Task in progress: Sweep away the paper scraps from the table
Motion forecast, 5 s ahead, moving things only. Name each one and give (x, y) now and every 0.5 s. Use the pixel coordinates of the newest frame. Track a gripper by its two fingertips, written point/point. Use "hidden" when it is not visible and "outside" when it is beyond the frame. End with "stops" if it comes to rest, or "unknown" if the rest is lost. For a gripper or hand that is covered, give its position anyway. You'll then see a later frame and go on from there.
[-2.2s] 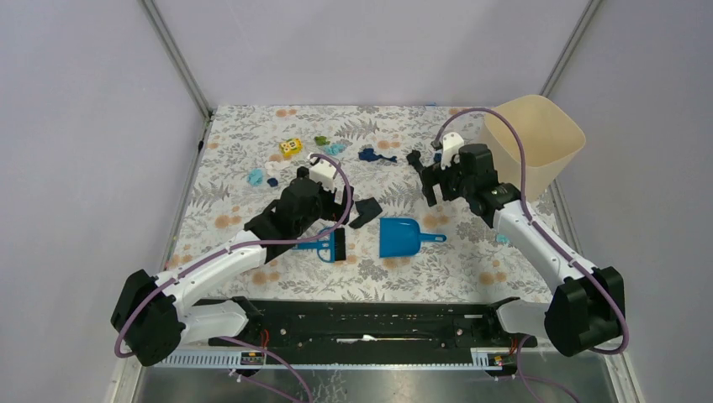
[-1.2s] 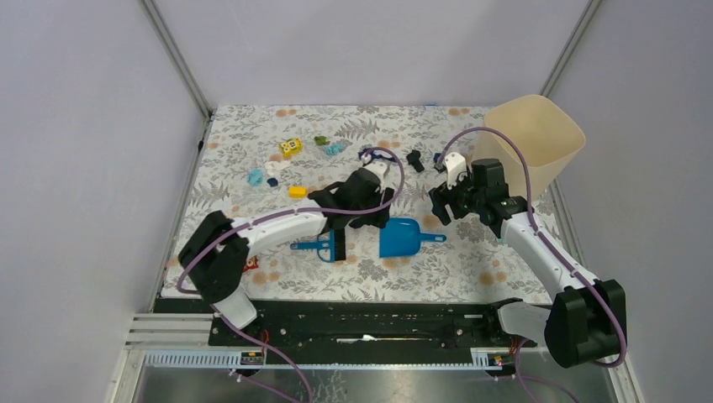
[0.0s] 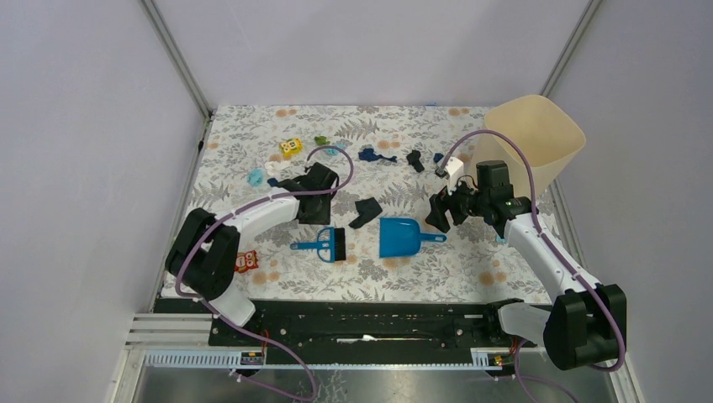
blue hand brush: (322, 245) (322, 245) (327, 243) (345, 239) (378, 237) (396, 232) (403, 231) (403, 230) (401, 231) (398, 233) (397, 251)
robot's left gripper: (314, 222)/(324, 222) (315, 228)/(323, 230) (322, 234)/(322, 234) (342, 224)/(342, 224) (375, 221)/(375, 221) (392, 217)/(392, 217) (382, 213)/(401, 220) (360, 226)/(375, 232) (377, 235)/(380, 237) (376, 239)/(376, 239) (371, 261)/(371, 262)
robot's right gripper: (426, 220)/(441, 203) (426, 223)/(440, 207) (425, 224)/(440, 208) (418, 230)/(433, 215) (406, 226)/(416, 217) (406, 223)/(412, 219) (407, 224)/(407, 224) (407, 222)/(407, 222) (407, 221)/(407, 221) (410, 225)/(410, 213) (409, 260)/(406, 241)

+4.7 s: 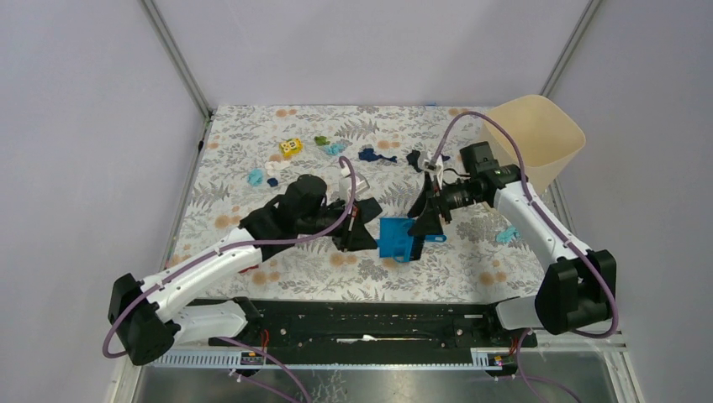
blue hand brush: (398, 242) (396, 256) (394, 262) (391, 261) (386, 255) (363, 244) (348, 237) (349, 237) (350, 238) (390, 240) (449, 239)
blue dustpan: (407, 237) (407, 237) (407, 237) (407, 237) (407, 237) (407, 237) (407, 237) (407, 237) (413, 217) (426, 172) (444, 160)
robot's left gripper: (377, 244)/(377, 245) (373, 261)/(373, 261) (371, 243)/(379, 256) (376, 248)/(380, 252) (378, 247)/(378, 247) (347, 233)/(348, 233) (342, 236)/(343, 236) (344, 235)/(345, 235) (344, 234)/(344, 234) (367, 244)/(368, 244) (476, 232)/(477, 232)
robot's right gripper: (408, 233)/(407, 216) (409, 267)/(404, 250) (402, 262)/(402, 261) (399, 260)/(399, 259) (403, 264)/(399, 254) (430, 245)/(434, 219) (437, 241)/(436, 218) (436, 248)/(435, 233) (440, 243)/(441, 237) (450, 195)/(455, 191) (461, 186)/(467, 182)

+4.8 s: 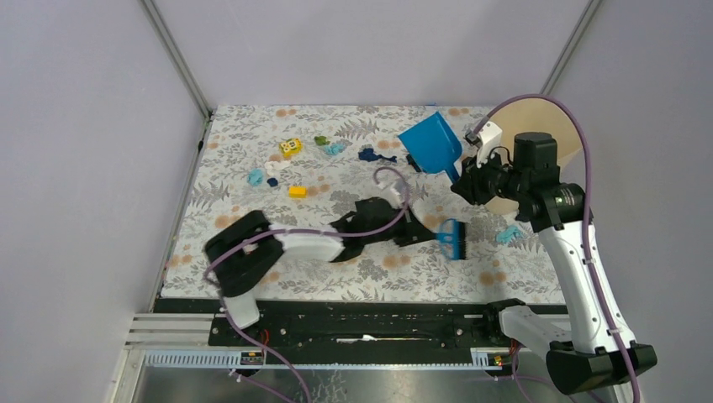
blue hand brush: (446, 238) (455, 239) (464, 240) (461, 225) (451, 201) (444, 210) (458, 218) (508, 237) (517, 230) (497, 227) (450, 232)
blue dustpan: (435, 147) (459, 180) (484, 212) (501, 248) (507, 280) (496, 275) (492, 218) (483, 166) (479, 165) (476, 172) (472, 188)
light blue paper scrap: (506, 236) hidden hidden hidden (482, 234) (482, 234) (482, 234) hidden hidden hidden (443, 243)
robot's left gripper: (434, 236)/(435, 236) (489, 239)/(490, 239) (471, 244)/(472, 244) (438, 227)/(439, 227) (447, 198)/(448, 199) (438, 209)/(439, 209) (441, 215)/(441, 214) (495, 233)/(495, 233) (514, 225)/(515, 225) (495, 227)/(495, 226) (435, 224)/(435, 224)
robot's right gripper: (452, 186)/(458, 182) (479, 194)/(486, 190) (524, 230)/(530, 225) (547, 270)/(553, 264) (541, 291)/(545, 285) (532, 296)/(537, 290) (533, 248)/(540, 242) (510, 201)/(517, 197) (504, 208)/(511, 203) (502, 208)/(509, 204) (501, 220)/(508, 215)

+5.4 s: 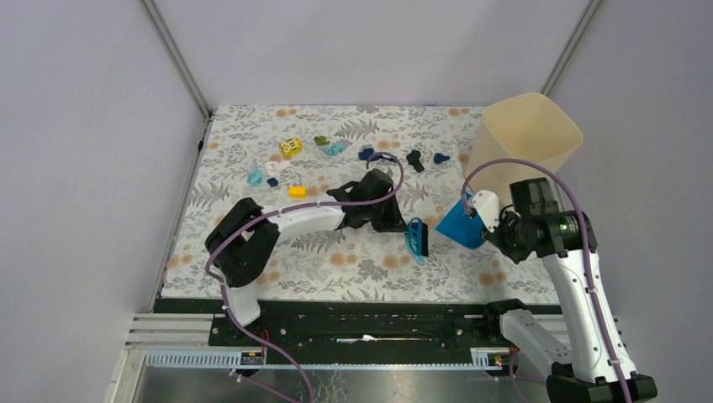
blue hand brush: (413, 235) (399, 192) (376, 214) (399, 229) (414, 232) (392, 198) (399, 207) (413, 225) (416, 207) (391, 187) (378, 220)
blue dustpan: (467, 226) (463, 265) (457, 264) (443, 257) (437, 255) (444, 250) (448, 250) (443, 249) (435, 249) (435, 248) (452, 258)
large black paper scrap: (365, 212) (365, 212) (368, 213) (386, 220) (411, 226) (412, 225) (412, 225) (426, 242) (422, 243) (419, 238) (432, 249)
light blue paper scrap: (418, 255) (405, 251) (405, 251) (411, 256) (426, 263) (428, 254) (421, 248) (430, 256) (427, 267) stops
small round black paper scrap: hidden (404, 230) (406, 231) (413, 236) (423, 253) hidden hidden hidden hidden hidden hidden
robot's left gripper: (405, 228)/(406, 228) (393, 184)/(394, 184) (373, 206)/(374, 206) (401, 223)/(402, 223) (412, 221)/(413, 221) (387, 188)/(388, 188) (397, 198)/(397, 198) (409, 214)/(409, 214) (410, 202)/(411, 202) (383, 178)/(384, 178) (371, 213)/(372, 213)
robot's right gripper: (504, 252)/(509, 246) (502, 282)/(505, 276) (493, 278)/(495, 272) (475, 271)/(476, 265) (470, 270)/(472, 264) (478, 264)/(481, 259) (478, 267)/(482, 262) (470, 267)/(473, 262) (465, 269)/(468, 264) (468, 268)/(471, 262) (489, 274)/(492, 268)

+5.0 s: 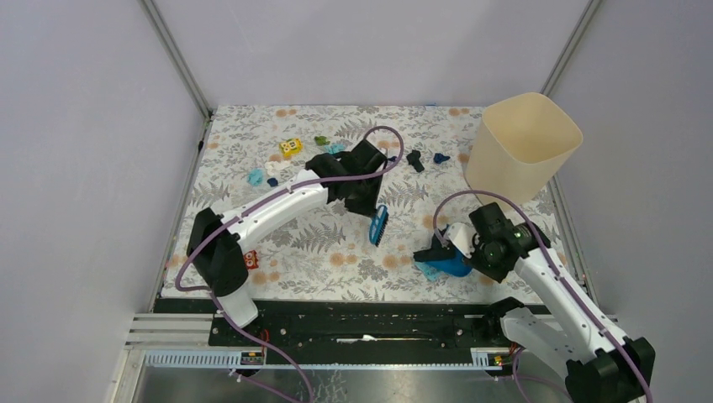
blue hand brush: (377, 223) (385, 240) (408, 257) (417, 252) (396, 227) (368, 204) (340, 216) (342, 210) (344, 211) (345, 215) (347, 218)
blue dustpan: (453, 259) (478, 289) (466, 285) (444, 271) (428, 253) (419, 233) (421, 206) (429, 169) (466, 120) (531, 98) (557, 99)
large black paper scrap: (433, 250) (443, 277) (439, 278) (436, 268) (425, 254) (419, 236) (422, 211) (429, 176) (462, 133) (515, 117) (535, 129)
light blue paper scrap: (427, 267) (429, 264) (433, 265) (430, 261) (418, 246) (410, 228) (411, 202) (419, 167) (456, 119) (512, 104) hidden
robot's left gripper: (373, 215)/(373, 215) (382, 232)/(383, 232) (404, 247)/(404, 247) (413, 245)/(413, 245) (397, 217)/(397, 218) (353, 199)/(354, 199) (335, 216)/(336, 216) (338, 209)/(338, 209) (339, 210)/(340, 210) (339, 213)/(340, 213) (341, 216)/(342, 216)
robot's right gripper: (492, 276)/(495, 269) (520, 295)/(521, 288) (505, 292)/(505, 285) (481, 283)/(482, 277) (454, 267)/(457, 261) (450, 260)/(453, 254) (455, 232)/(457, 226) (461, 195)/(465, 188) (492, 161)/(498, 155) (564, 135)/(572, 130) (600, 125)/(604, 117)

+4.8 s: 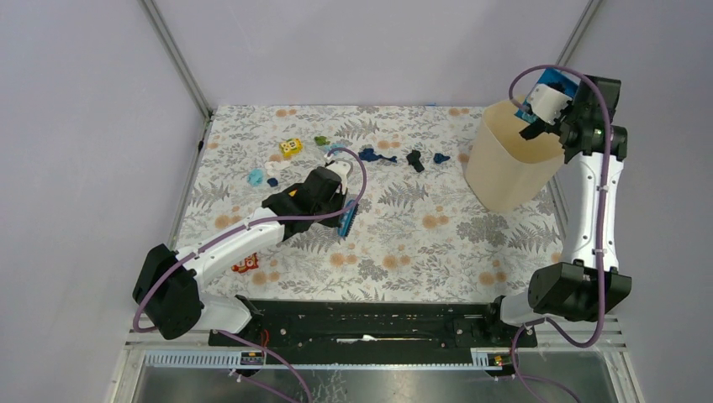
blue hand brush: (346, 217) (347, 219) (348, 221) (348, 223) (367, 213) (418, 170) (441, 156) (421, 158) (386, 186) (371, 167) (350, 193)
blue dustpan: (553, 97) (566, 103) (590, 65) (572, 81) (500, 185) (479, 235) (472, 249) (468, 245) (460, 243) (458, 246) (449, 243)
twisted black paper scrap: (416, 160) (416, 160) (416, 160) (416, 160) (416, 160) (416, 160) (416, 160) (413, 164) (396, 180) (380, 200) (380, 200)
small dark blue paper scrap: (441, 158) (441, 158) (441, 158) (441, 158) (441, 158) (441, 158) (441, 158) (439, 159) (413, 184) stops
robot's left gripper: (340, 215)/(341, 215) (341, 216)/(342, 216) (341, 216)/(342, 216) (343, 220)/(344, 220) (361, 212)/(361, 212) (411, 162)/(411, 162) (434, 157)/(434, 156) (411, 154)/(412, 153) (379, 185)/(380, 185) (365, 165)/(366, 165) (350, 182)/(351, 182)
robot's right gripper: (592, 129)/(597, 122) (609, 119)/(610, 112) (615, 125)/(617, 117) (607, 120)/(616, 113) (526, 222)/(532, 216) (504, 271)/(508, 266) (506, 273)/(510, 268) (498, 272)/(502, 268) (492, 268)/(496, 263) (491, 267)/(494, 262) (482, 260)/(485, 255)

